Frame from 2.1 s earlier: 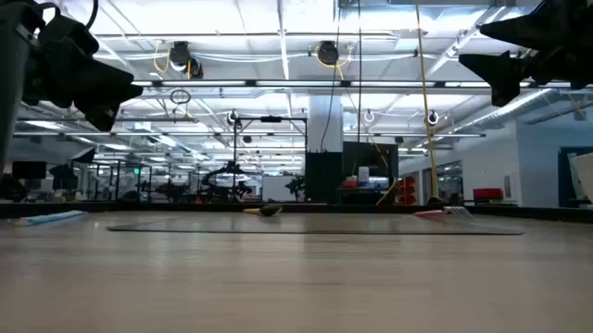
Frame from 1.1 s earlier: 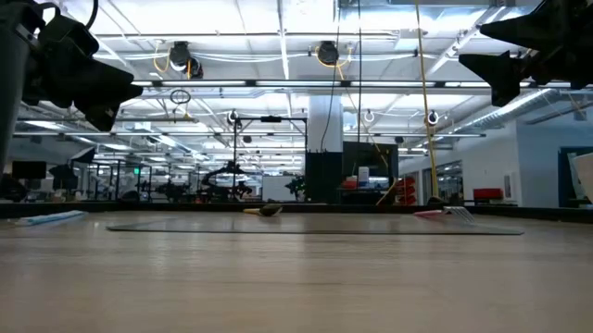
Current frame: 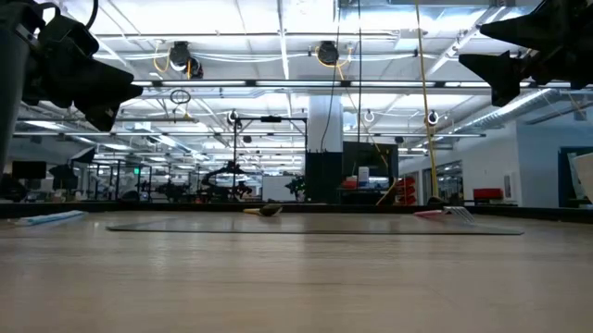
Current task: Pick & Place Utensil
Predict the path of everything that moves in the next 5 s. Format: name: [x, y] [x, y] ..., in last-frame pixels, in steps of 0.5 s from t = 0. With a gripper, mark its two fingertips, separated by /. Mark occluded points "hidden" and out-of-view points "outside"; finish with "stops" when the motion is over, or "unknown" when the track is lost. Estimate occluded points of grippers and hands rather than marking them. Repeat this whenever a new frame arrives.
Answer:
robot's left gripper: [140, 92]/[131, 82] [140, 92]/[131, 82] [140, 92]/[131, 82] [148, 78]/[142, 66] [138, 8]/outside outside [139, 10]/outside outside outside outside outside
robot's right gripper: [478, 54]/[460, 78] [478, 53]/[460, 78] outside/[467, 34] outside outside outside outside outside [488, 37]/[484, 60] outside outside

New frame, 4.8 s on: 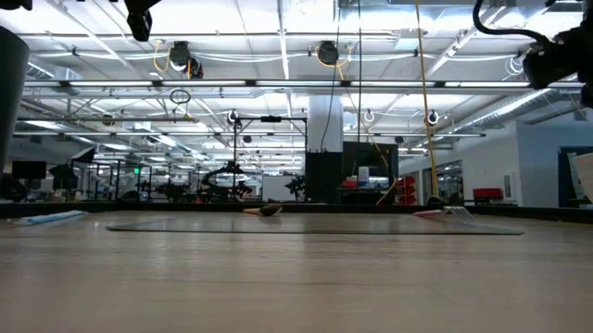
white bowl: [588, 179] [588, 179] [588, 179] [588, 179] [588, 179] [584, 182] [564, 171] [505, 94] [417, 29] [357, 14] [324, 23]
robot's left gripper: outside outside outside [190, 6]/outside stops
robot's right gripper: outside outside [591, 138]/[557, 146] outside/[578, 165] outside outside outside [526, 129]/[526, 129] [403, 56]/[403, 56] [364, 52]/[364, 52] [338, 47]/[338, 47]

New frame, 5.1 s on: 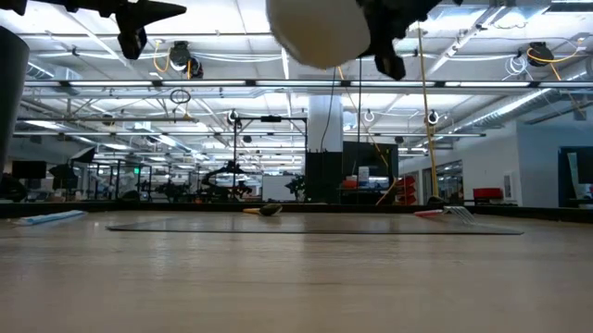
white bowl: [318, 26] [319, 84] [319, 141] [320, 178] [321, 182] [320, 189] [319, 191] [317, 191] [315, 191] stops
robot's left gripper: [186, 8]/outside outside [170, 6]/outside [170, 6]/outside [170, 6]/outside [170, 6]/outside [177, 54]/[177, 39] [235, 102]/[241, 90] [261, 127]/[268, 116] [256, 141]/[263, 132] [256, 141]/[264, 132]
robot's right gripper: [334, 62]/[334, 62] [296, 131]/[296, 131] [341, 164]/[341, 164] [351, 184]/[351, 184] [351, 184]/[351, 184] [348, 183]/[354, 185] [348, 182]/[355, 185] [344, 180]/[357, 186] [338, 175]/[351, 184] [335, 171]/[348, 180] [341, 176]/[349, 180]

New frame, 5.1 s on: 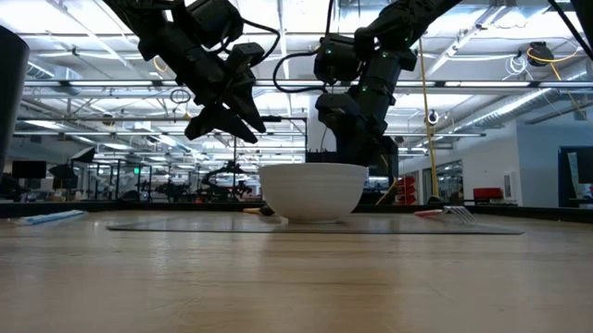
white bowl: [312, 191] [312, 191] [312, 191] [312, 191] [310, 187] [299, 168] [285, 166] [265, 168] [264, 174] [262, 179] [265, 185]
robot's left gripper: [256, 141]/[264, 132] [258, 150]/[266, 140] [258, 164]/[275, 145] [259, 192]/[280, 175] [264, 190]/[274, 181] [269, 186]/[270, 185] [252, 182]/[253, 182] [230, 176]/[231, 176] [230, 178]/[231, 178] [234, 177]/[235, 176] [236, 184]/[239, 183]
robot's right gripper: [340, 176]/[348, 181] [337, 152]/[353, 164] [360, 62]/[370, 81] outside/[404, 11] outside/[407, 12] outside/[403, 18] [398, 6]/[404, 26] [393, 36]/[399, 55] [392, 25]/[398, 45] stops

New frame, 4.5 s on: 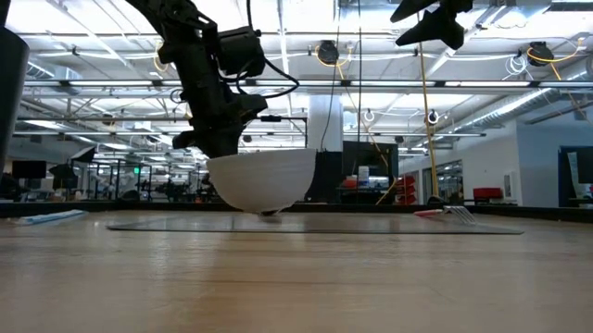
white bowl: [262, 179] [265, 185] [269, 191] stops
robot's left gripper: [234, 177]/[235, 176] [236, 184]/[239, 183] [236, 185]/[245, 182] [235, 173]/[252, 165] [233, 110]/[246, 95] [188, 87]/[194, 72] [188, 87]/[193, 81] [192, 91]/[205, 88] [232, 128]/[246, 115] [240, 158]/[254, 144] [242, 137]/[253, 132]
robot's right gripper: [391, 22]/[397, 43] [391, 22]/[397, 43] [391, 21]/[397, 43] [391, 22]/[397, 43] [392, 21]/[397, 42] [384, 32]/[390, 53] [414, 118]/[429, 123] [418, 154]/[436, 156] [407, 165]/[424, 168] [397, 157]/[415, 162] [397, 157]/[413, 162]

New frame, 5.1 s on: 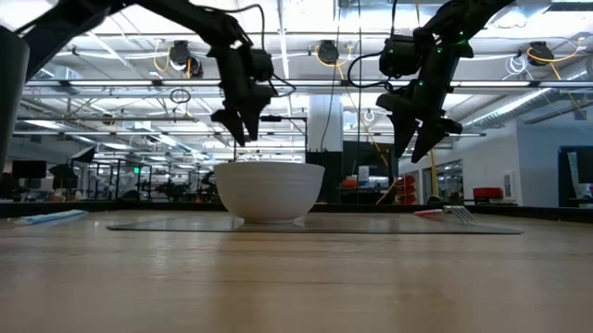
robot's left gripper: [243, 145]/[254, 140] [252, 175]/[267, 173] [247, 174]/[261, 169] [242, 173]/[250, 170] [248, 169]/[248, 159] [261, 172]/[258, 166] [239, 177]/[255, 176] [243, 190]/[252, 189] [242, 192]/[264, 188] [242, 210]/[266, 205] [246, 211]/[257, 209]
robot's right gripper: [398, 157]/[413, 162] [399, 157]/[414, 162] [405, 159]/[420, 163] [416, 170]/[431, 175] [411, 162]/[427, 168] [409, 150]/[424, 157] [406, 146]/[420, 153] [407, 145]/[420, 152] [407, 139]/[419, 147] [408, 139]/[421, 147] [405, 131]/[418, 139]

